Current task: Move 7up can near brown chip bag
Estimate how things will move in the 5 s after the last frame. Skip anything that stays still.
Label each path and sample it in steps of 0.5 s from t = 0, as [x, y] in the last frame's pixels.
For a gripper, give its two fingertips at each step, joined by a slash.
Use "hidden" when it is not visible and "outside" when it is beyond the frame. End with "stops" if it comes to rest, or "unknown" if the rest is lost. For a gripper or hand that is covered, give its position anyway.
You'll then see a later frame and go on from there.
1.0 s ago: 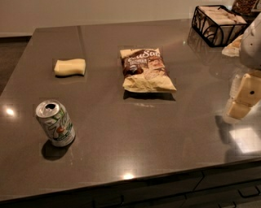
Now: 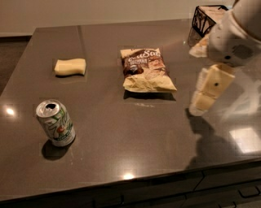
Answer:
7up can: [56, 124] [56, 124] [56, 124] [56, 124] [56, 124] [56, 124] [56, 124] [64, 115] [71, 106] [90, 92] [101, 84]
robot gripper: [196, 113]/[192, 52] [156, 124]/[155, 62] [116, 139]/[119, 74] [85, 145]/[91, 78] [60, 150]/[69, 84] [52, 149]/[63, 86] [45, 149]/[56, 88] [52, 130]/[61, 89] [58, 112]/[66, 89] [78, 97]/[85, 76] [89, 88]/[97, 69]

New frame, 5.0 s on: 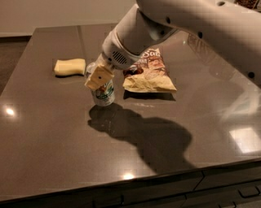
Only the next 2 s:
7up can: [101, 84] [104, 83] [108, 82] [112, 80] [112, 79]
robot gripper: [89, 88]/[97, 69] [92, 86]/[100, 68] [97, 85]/[104, 67] [101, 86]/[109, 65] [100, 91]/[113, 60]

